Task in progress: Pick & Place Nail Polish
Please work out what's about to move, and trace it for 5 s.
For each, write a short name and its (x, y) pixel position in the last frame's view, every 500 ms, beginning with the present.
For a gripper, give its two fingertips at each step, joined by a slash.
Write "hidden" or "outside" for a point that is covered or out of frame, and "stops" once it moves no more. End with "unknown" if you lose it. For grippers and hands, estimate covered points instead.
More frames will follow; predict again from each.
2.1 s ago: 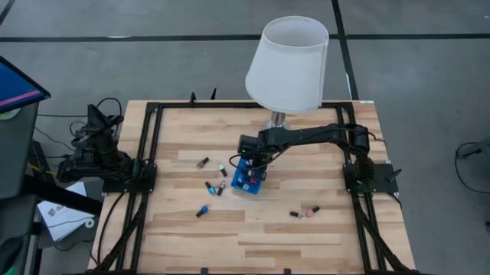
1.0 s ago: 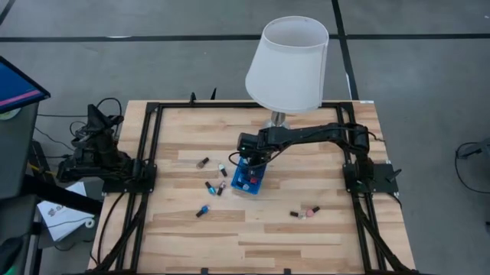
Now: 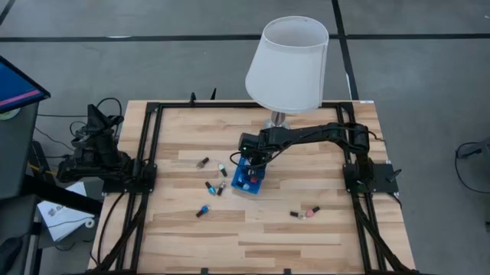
pale pink nail polish bottle: (298, 215) (298, 215) (298, 215) (298, 215) (298, 215) hidden (243, 176) hidden (243, 180) stops
robot's right gripper: (255, 164)/(256, 160) (256, 161)/(258, 154) (286, 191)/(288, 183) (291, 216)/(293, 208) (294, 219)/(295, 212) (288, 212)/(288, 210) (260, 167)/(260, 165) (244, 173)/(245, 171) (245, 175)/(246, 169) (275, 171)/(278, 160) (305, 205)/(307, 195)

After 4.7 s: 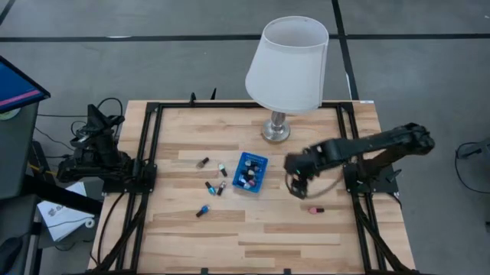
pink nail polish bottle: (316, 210) hidden hidden hidden hidden hidden hidden hidden hidden hidden (250, 170)
robot's left gripper: (91, 104)/(91, 104) (91, 104)/(91, 104) (91, 104)/(91, 104) (91, 104)/(91, 104) (91, 104)/(91, 104) (91, 104)/(91, 104) (91, 104)/(91, 104) (91, 104)/(91, 104) (94, 104)/(93, 104) (104, 103)/(104, 103) (132, 104)/(132, 104)
robot's right gripper: (292, 184)/(295, 174) (309, 210)/(311, 199) (316, 219)/(317, 209) (315, 215)/(316, 212) (301, 202)/(301, 200) (261, 162)/(261, 160) (256, 168)/(257, 166) (252, 170)/(253, 162) (222, 144)/(223, 135) (305, 121)/(304, 116) (324, 145)/(324, 145)

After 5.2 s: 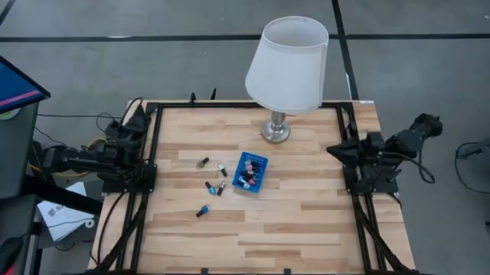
brown nail polish bottle: (202, 163) (202, 163) hidden (202, 163) (202, 163) (202, 163) hidden hidden (248, 176) stops
robot's left gripper: (143, 106)/(143, 106) (196, 123)/(196, 123) (205, 141)/(208, 146) (203, 154)/(208, 162) (199, 160)/(204, 166) (200, 163)/(202, 166) (223, 153)/(225, 156) (243, 172)/(244, 176) (244, 177)/(246, 183) (231, 156)/(232, 169) (223, 163)/(219, 175)
robot's right gripper: (327, 149)/(327, 149) (330, 160)/(330, 160) (326, 174)/(326, 174) (322, 177)/(322, 177) (318, 180)/(318, 180) stops

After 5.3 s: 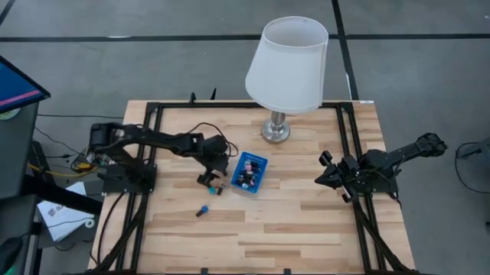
mint green nail polish bottle: hidden (201, 169) hidden hidden (201, 165) hidden hidden hidden (247, 178) stops
robot's left gripper: (227, 168)/(221, 178) (226, 171)/(221, 179) (213, 150)/(215, 158) (197, 161)/(201, 171) (198, 166)/(199, 168) (220, 156)/(221, 158) (247, 172)/(247, 175) (247, 173)/(248, 181) (216, 170)/(214, 184) (212, 181)/(208, 194) (211, 187)/(209, 194)

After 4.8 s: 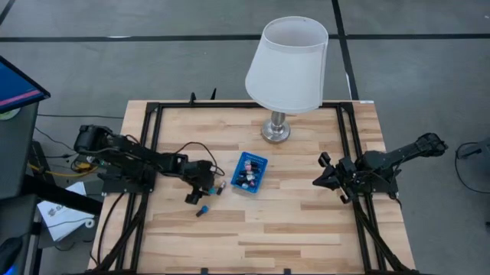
teal nail polish bottle: (211, 189) (214, 178) (228, 172) (249, 169) stops
silver glitter nail polish bottle: (221, 188) (221, 188) (221, 188) (221, 188) (221, 188) (221, 188) (221, 188) (221, 187) (228, 165) (242, 162) (249, 173)
robot's left gripper: (211, 187)/(208, 197) (211, 185)/(210, 189) (237, 160)/(237, 165) (250, 168)/(249, 173) (244, 155)/(246, 170) (217, 168)/(224, 181) (218, 176)/(224, 188) (219, 181)/(222, 186) (225, 161)/(227, 165) (242, 161)/(244, 165) (250, 166)/(252, 172)

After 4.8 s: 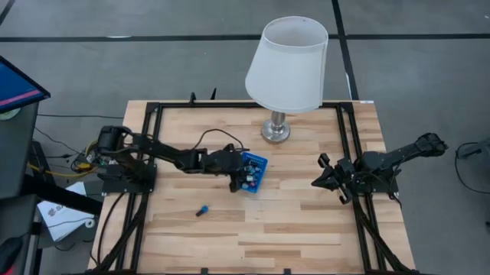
blue nail polish bottle: (202, 211) (202, 211) (202, 211) (202, 211) (203, 209) (210, 200) (227, 185) (244, 170) stops
robot's left gripper: (249, 165)/(251, 170) (248, 162)/(250, 175) (203, 193)/(205, 206) (203, 204)/(206, 216) (205, 208)/(207, 214) (216, 185)/(217, 190) (240, 167)/(241, 172) (248, 165)/(248, 176) (229, 148)/(231, 164) (178, 144)/(178, 145) (180, 160)/(180, 160)

